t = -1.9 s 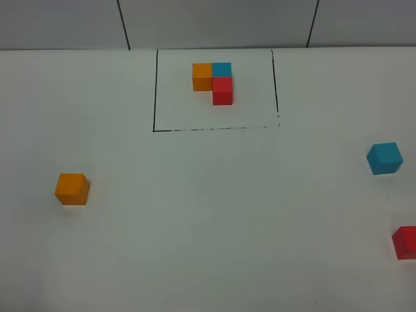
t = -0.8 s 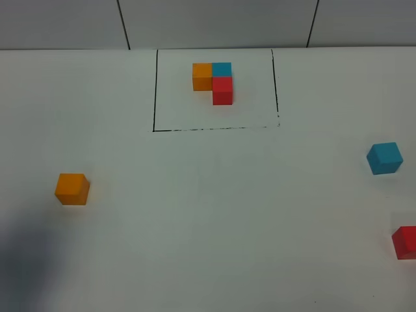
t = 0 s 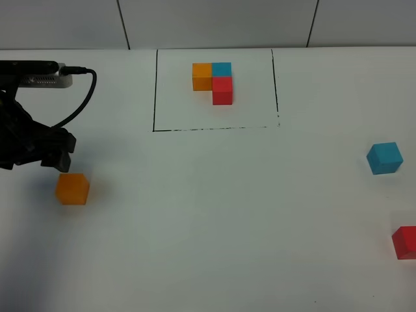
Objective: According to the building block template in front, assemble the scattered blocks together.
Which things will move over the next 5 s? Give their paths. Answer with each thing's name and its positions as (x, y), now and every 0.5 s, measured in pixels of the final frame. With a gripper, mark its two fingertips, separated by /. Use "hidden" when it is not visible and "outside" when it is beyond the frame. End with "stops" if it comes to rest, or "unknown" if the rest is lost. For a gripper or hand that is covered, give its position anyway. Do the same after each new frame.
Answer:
orange cube: (72, 189) (72, 189) (72, 189) (72, 189) (72, 189) (74, 183) (132, 156) (183, 145) (207, 144) (211, 144) (211, 144)
left gripper: (9, 169)/(65, 172) (16, 182)/(73, 184) (36, 190)/(91, 191) (48, 196)/(101, 196) (52, 198)/(94, 199) (57, 189)/(87, 193) (127, 153)/(138, 170) (182, 139)/(183, 164) (205, 138)/(204, 165) stops

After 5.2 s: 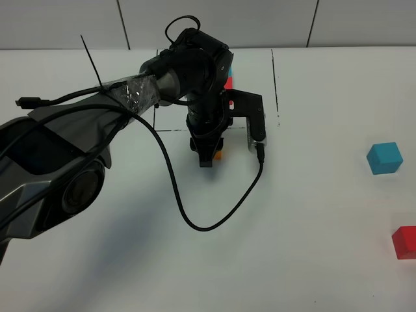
left gripper: (208, 138)/(206, 166) (205, 117)/(202, 154) (146, 99)/(159, 124) (42, 102)/(76, 124) (3, 143)/(24, 157) (0, 171)/(0, 183) outside outside outside outside outside

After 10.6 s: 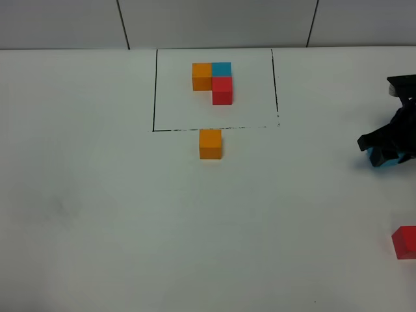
blue cube: (385, 153) (328, 145) (271, 138) (249, 141) (240, 142) (238, 143) (236, 144) (234, 146) stops
right gripper: (375, 166)/(400, 162) (327, 159)/(339, 146) (278, 153)/(277, 130) (257, 158)/(255, 132) (247, 161)/(245, 135) (245, 162)/(243, 136) (243, 164)/(241, 138) (241, 166)/(239, 139) stops

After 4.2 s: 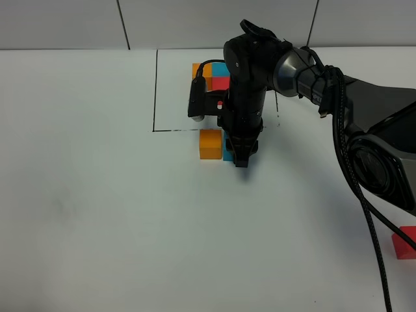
right gripper: (241, 166)/(239, 139) (239, 167)/(237, 140) (240, 168)/(237, 140) (240, 174)/(237, 134) (257, 173)/(267, 130) (318, 186)/(357, 158) (381, 218)/(407, 206) (397, 239)/(415, 232) (389, 250)/(415, 245) (389, 258)/(415, 253) (394, 259)/(415, 256)

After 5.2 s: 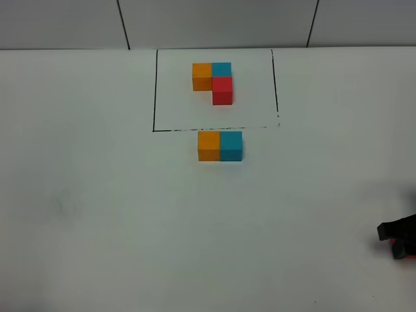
red cube: (408, 242) (374, 226) (326, 212) (284, 199) (251, 185) (229, 175) (229, 175) (229, 174) (231, 170) stops
right gripper: (396, 258)/(415, 256) (359, 243)/(389, 241) (311, 228)/(342, 228) (270, 214)/(300, 214) (237, 200)/(266, 199) (216, 191)/(243, 190) (215, 191)/(242, 190) (216, 191)/(242, 189) (218, 185)/(244, 184) stops

